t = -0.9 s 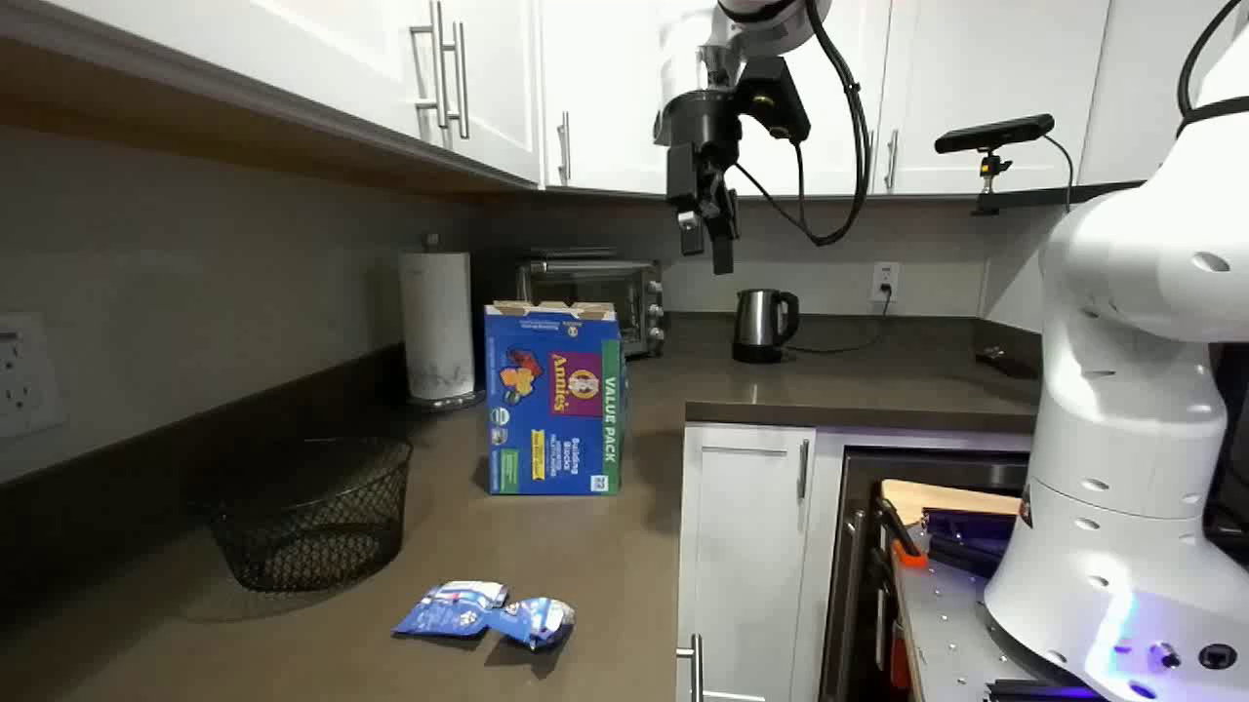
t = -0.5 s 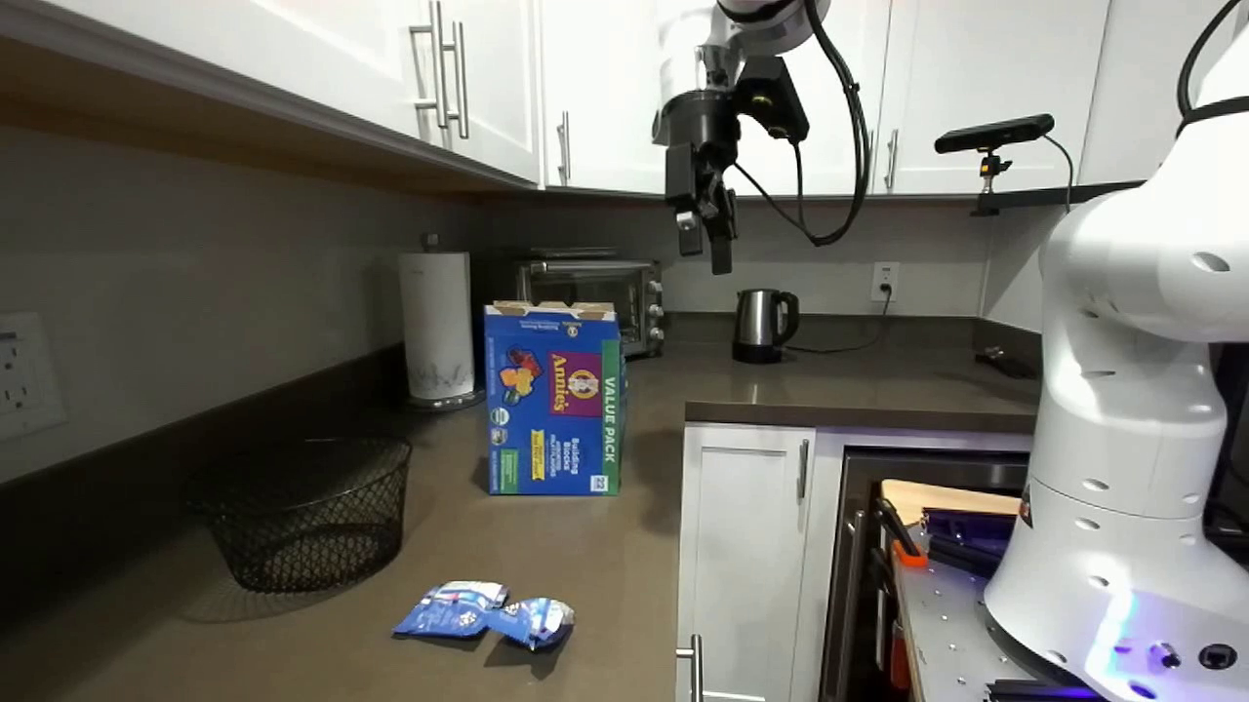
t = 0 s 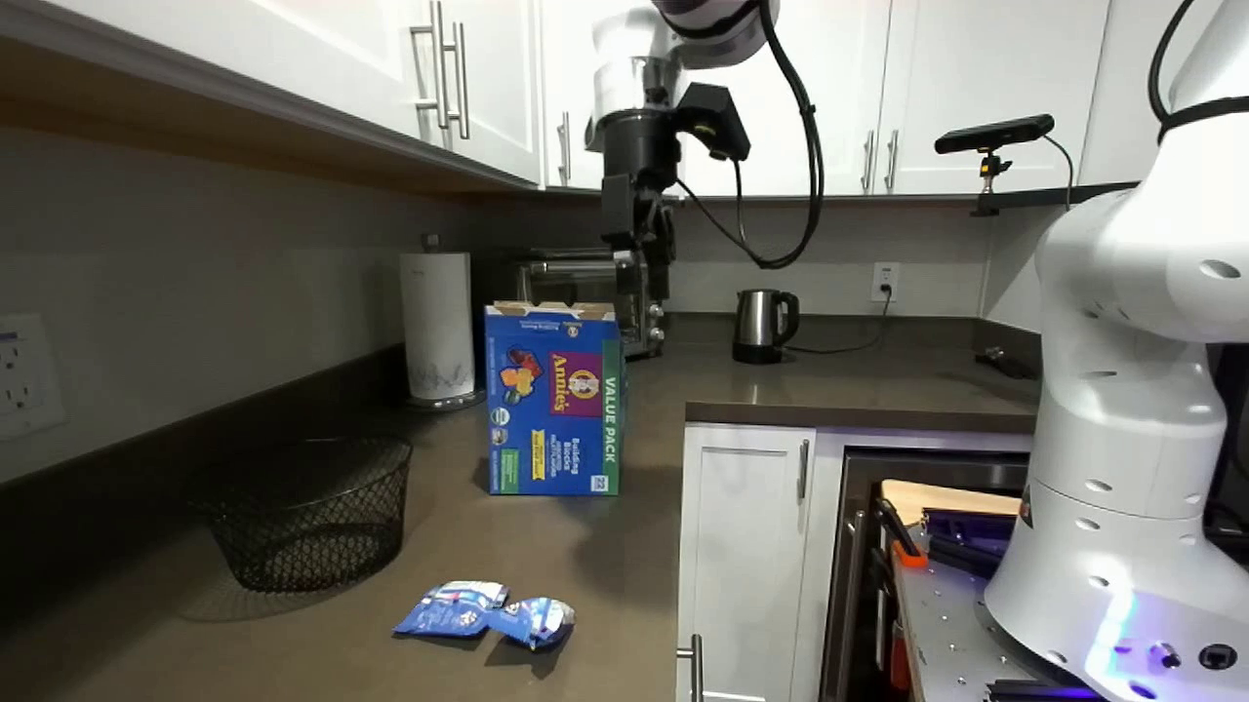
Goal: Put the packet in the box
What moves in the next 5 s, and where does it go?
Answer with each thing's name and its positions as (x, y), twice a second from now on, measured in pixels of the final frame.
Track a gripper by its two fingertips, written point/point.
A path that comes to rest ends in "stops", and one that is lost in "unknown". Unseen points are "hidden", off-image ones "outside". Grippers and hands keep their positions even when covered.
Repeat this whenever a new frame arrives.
blue snack packet: (531, 622) (531, 622) (531, 622) (531, 622) (533, 620) (549, 603) (563, 548) (573, 470) (578, 365) (584, 261) (584, 270)
gripper: (659, 300)/(630, 296) (623, 382)/(598, 402) (576, 466)/(556, 526) (549, 516)/(525, 585) (547, 555)/(523, 628) (550, 585)/(537, 628) (545, 571)/(541, 581) (562, 441)/(560, 445) (569, 278)/(567, 280) (576, 230)/(573, 232) (576, 261)/(574, 262)

